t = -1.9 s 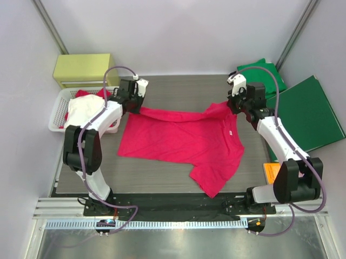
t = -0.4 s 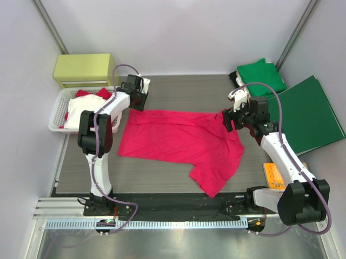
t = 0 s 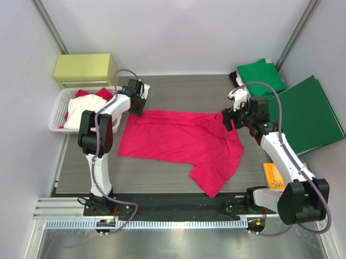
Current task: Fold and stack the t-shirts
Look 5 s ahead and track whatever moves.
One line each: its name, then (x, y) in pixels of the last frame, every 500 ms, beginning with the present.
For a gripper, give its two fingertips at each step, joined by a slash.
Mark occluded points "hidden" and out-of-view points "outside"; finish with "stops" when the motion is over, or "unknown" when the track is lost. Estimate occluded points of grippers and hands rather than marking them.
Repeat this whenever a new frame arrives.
robot's left gripper: (139, 115)/(140, 116) (137, 120)/(137, 120) (129, 123)/(140, 126) (129, 125)/(140, 128) stops
robot's right gripper: (223, 121)/(235, 114) (224, 122)/(236, 114) (224, 123)/(237, 115) (220, 129)/(231, 124) (218, 119)/(227, 117) (220, 119)/(228, 117) (229, 119)/(229, 119) (227, 117)/(240, 114) (226, 121)/(233, 120) (220, 131)/(226, 130) (219, 125)/(222, 125)

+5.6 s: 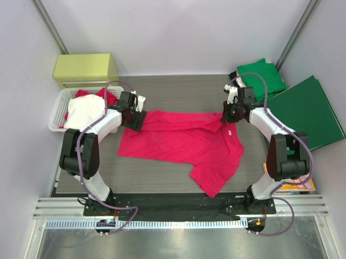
robot's right gripper: (222, 121)/(222, 121) (221, 129)/(221, 129) (213, 137)/(223, 135) (214, 141)/(222, 139) (204, 150)/(211, 147) (204, 144)/(211, 141) (204, 145)/(210, 143) (207, 144)/(207, 144) (207, 136)/(207, 136) (201, 145)/(209, 141) (211, 148)/(220, 143)

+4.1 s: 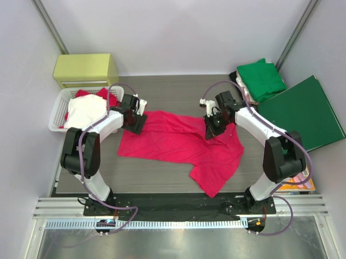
robot's right gripper: (206, 138)/(206, 138) (202, 146)/(212, 141) (213, 148)/(222, 145) (223, 140)/(232, 138) (224, 138)/(226, 137) (226, 135)/(227, 135) (229, 132)/(229, 132) (234, 130)/(234, 130) (230, 133)/(245, 128) (228, 143)/(239, 141) (226, 144)/(234, 142)

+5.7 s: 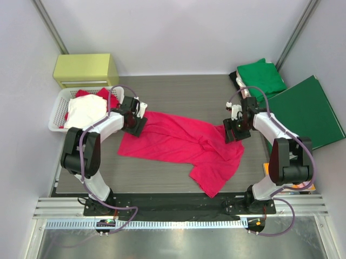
robot's right gripper: (226, 142)/(235, 140) (226, 144)/(236, 142) (230, 145)/(230, 145) (231, 123)/(231, 123) (227, 132)/(240, 128) (230, 141)/(240, 138) (225, 148)/(233, 146) (225, 145)/(225, 145) (227, 136)/(227, 136) (226, 141)/(229, 141) (221, 142)/(234, 139)

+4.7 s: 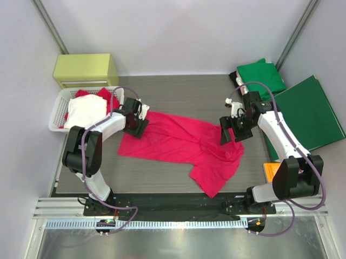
robot's left gripper: (131, 133)/(140, 137) (130, 133)/(140, 137) (130, 123)/(138, 127) (132, 130)/(140, 133) (130, 131)/(138, 134) (137, 134)/(137, 134) (130, 132)/(139, 135) (130, 134)/(138, 137) (134, 136)/(134, 136) (134, 135)/(134, 135) (132, 135)/(136, 136)

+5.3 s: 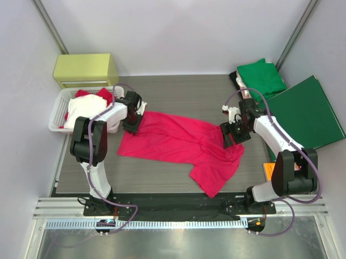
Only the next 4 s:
robot's left gripper: (132, 134)/(135, 135) (134, 133)/(134, 133) (132, 131)/(132, 131) (129, 124)/(129, 124) (129, 127)/(129, 127) (129, 127)/(129, 127) (129, 126)/(129, 126) (129, 126)/(129, 126) (126, 127)/(135, 130)
robot's right gripper: (224, 147)/(234, 143) (224, 147)/(234, 143) (224, 149)/(234, 145) (224, 149)/(233, 146) (223, 151)/(234, 147) (228, 152)/(228, 152) (230, 148)/(230, 148) (232, 152)/(232, 152) (228, 155)/(239, 150)

